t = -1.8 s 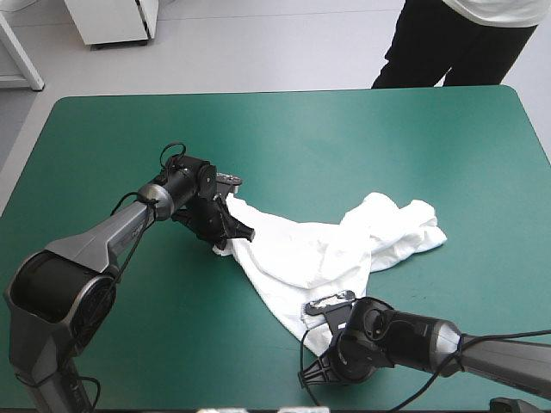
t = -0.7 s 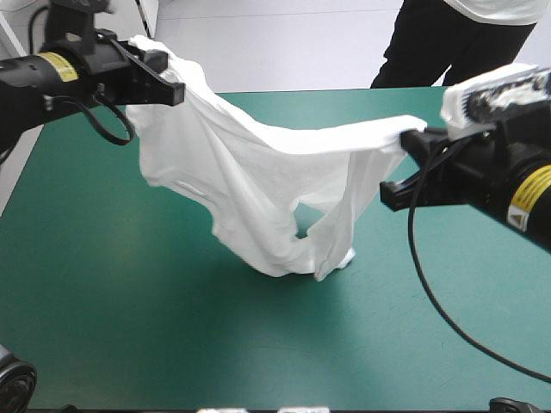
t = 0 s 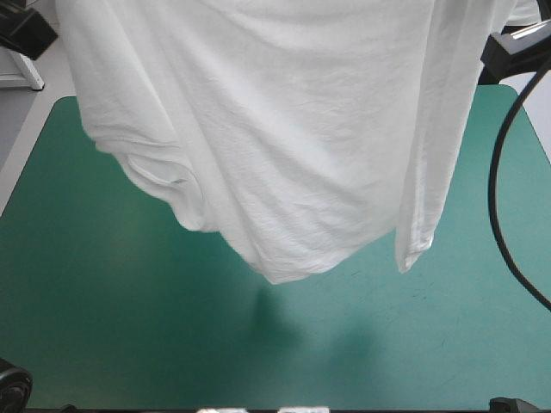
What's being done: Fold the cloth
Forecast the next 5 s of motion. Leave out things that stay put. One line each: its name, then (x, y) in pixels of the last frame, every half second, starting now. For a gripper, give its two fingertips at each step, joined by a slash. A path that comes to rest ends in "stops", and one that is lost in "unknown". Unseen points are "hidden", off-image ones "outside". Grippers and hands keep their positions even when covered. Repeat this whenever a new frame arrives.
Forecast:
white T-shirt: (275, 108) (271, 141) (290, 180) (308, 218) (307, 217) (307, 217) (307, 217) (307, 217) (307, 217) (305, 217) (303, 217)
left gripper: outside (100, 0)/(106, 3) (171, 75)/(177, 77) (244, 151)/(250, 152) (237, 157)/(250, 160) (212, 116)/(235, 120) (175, 85)/(206, 91) (175, 168)/(205, 171) (197, 234)/(226, 237) (197, 244)/(217, 246) (196, 248)/(204, 249)
right gripper: outside outside outside (399, 155)/(405, 156) (395, 170)/(409, 170) (407, 141)/(434, 142) (427, 136)/(459, 138) (431, 166)/(463, 169) stops

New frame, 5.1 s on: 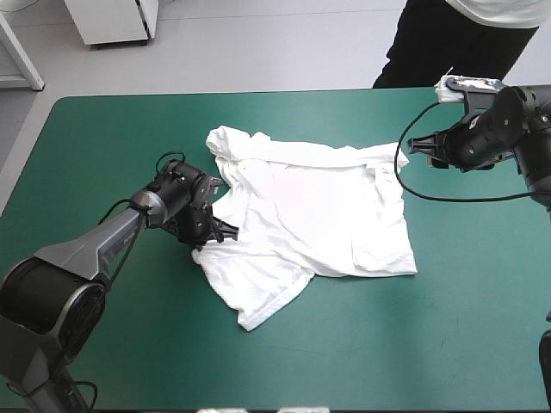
white T-shirt: (302, 217) (247, 215) (203, 209) (195, 207) stops
left gripper: (195, 249)/(201, 250) (114, 222)/(119, 223) (80, 185)/(85, 185) (78, 175)/(92, 175) (93, 158)/(118, 158) (166, 189)/(198, 190) (202, 245)/(232, 248) (213, 281)/(242, 286) (219, 291)/(239, 294) (219, 293)/(224, 293) (219, 293)/(224, 293)
right gripper: (433, 166)/(465, 169) (424, 164)/(457, 168) (411, 161)/(444, 167) (405, 161)/(439, 167) (407, 162)/(442, 168) (411, 164)/(445, 169) (411, 164)/(445, 169) (411, 163)/(445, 168) (403, 165)/(437, 170) (372, 174)/(403, 175) (333, 179)/(362, 176)

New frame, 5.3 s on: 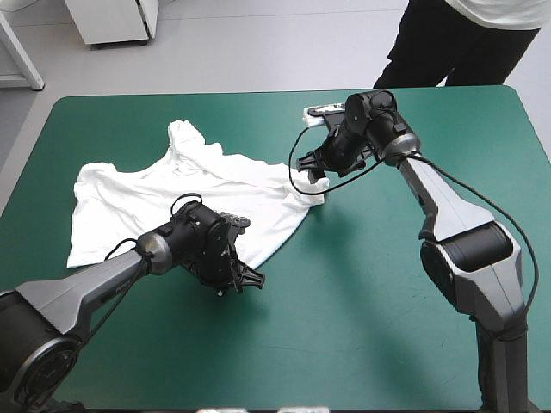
white T-shirt: (195, 207) (195, 207) (198, 200) (227, 163) (273, 135) (290, 124) (288, 93) (288, 110) (288, 125) (288, 132) (289, 159)
left gripper: (219, 293)/(224, 293) (219, 293)/(224, 293) (209, 276)/(214, 277) (154, 164)/(160, 166) (94, 37)/(100, 41) (76, 9)/(82, 13) outside outside (218, 113)/(224, 114) (229, 142)/(234, 143) (215, 196)/(220, 197)
right gripper: (311, 182)/(338, 176) (311, 196)/(330, 193) (318, 181)/(323, 181) (352, 118)/(357, 120) (449, 56)/(454, 60) (524, 25)/(529, 29) outside outside (369, 111)/(375, 111) (365, 148)/(370, 148) (378, 216)/(383, 217)

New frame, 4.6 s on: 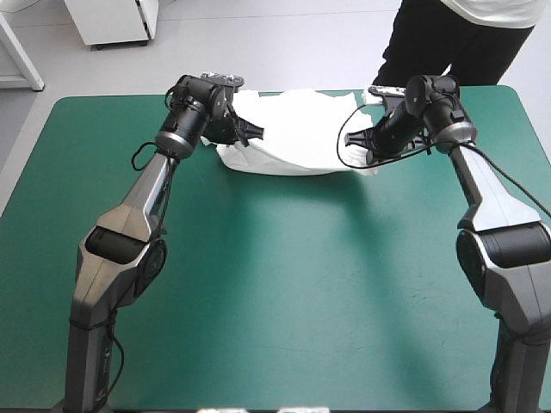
white T-shirt: (289, 132) (289, 168) (288, 209) (287, 224) (287, 232) stops
left gripper: (230, 143)/(235, 144) (210, 214)/(215, 215) (193, 285)/(199, 285) (191, 309)/(199, 310) (180, 313)/(203, 311) (165, 268)/(192, 266) (168, 222)/(197, 224) (188, 212)/(215, 217) (201, 220)/(218, 224) (212, 223)/(218, 225) (212, 223)/(218, 225)
right gripper: (368, 163)/(374, 163) (381, 234)/(386, 235) (391, 299)/(396, 301) (388, 317)/(397, 320) (391, 299)/(414, 306) (413, 259)/(436, 275) (430, 231)/(445, 255) (430, 225)/(440, 251) (420, 219)/(435, 237) (399, 206)/(422, 213) (363, 190)/(392, 185)

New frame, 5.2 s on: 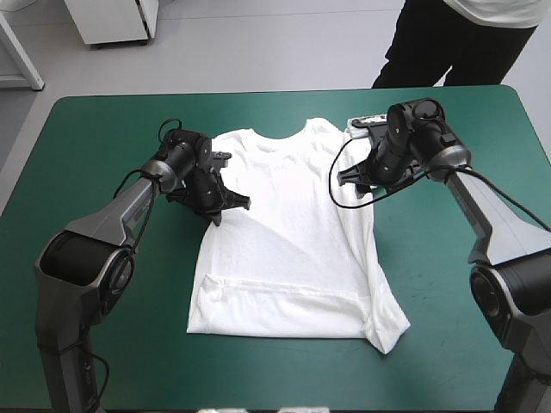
white T-shirt: (288, 233) (288, 233) (287, 233) (285, 223) (288, 175) (292, 138) (293, 122) (299, 106) (303, 150) (301, 191) (305, 231)
left gripper: (212, 223)/(218, 225) (212, 223)/(218, 225) (212, 222)/(218, 224) (202, 188)/(208, 190) (179, 116)/(185, 118) (162, 56)/(168, 59) (175, 39)/(181, 42) (192, 55)/(198, 57) (206, 137)/(211, 139) (211, 224)/(216, 226) (201, 286)/(207, 288)
right gripper: (359, 197)/(389, 192) (354, 210)/(380, 206) (358, 217)/(367, 214) (365, 187)/(372, 186) (378, 117)/(383, 118) (388, 56)/(393, 59) (389, 49)/(394, 51) (390, 77)/(395, 79) (387, 161)/(392, 162) (393, 229)/(398, 230) (402, 290)/(407, 291)

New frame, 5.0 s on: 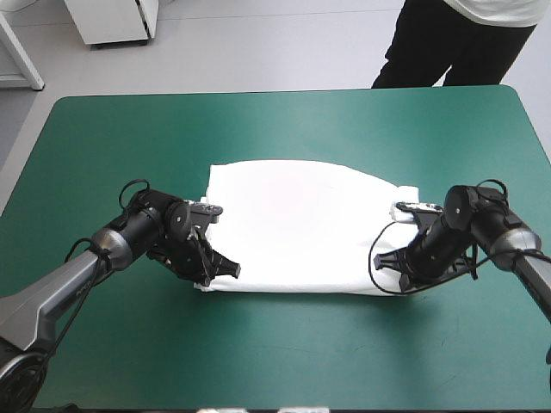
white T-shirt: (305, 230) (306, 249) (307, 250) (307, 250) (307, 250) (307, 250) (307, 250) (304, 250) stops
left gripper: (201, 284)/(207, 286) (198, 309)/(210, 312) (187, 277)/(212, 282) (180, 265)/(206, 269) (172, 254)/(199, 257) (166, 245)/(194, 247) stops
right gripper: (402, 288)/(407, 289) (399, 310)/(410, 310) (394, 284)/(423, 283) (401, 266)/(429, 266) (408, 248)/(435, 249) (414, 234)/(438, 236) (418, 240)/(427, 239) (384, 241)/(390, 241) (358, 244)/(369, 244) (341, 249)/(361, 249) (368, 232)/(396, 229)

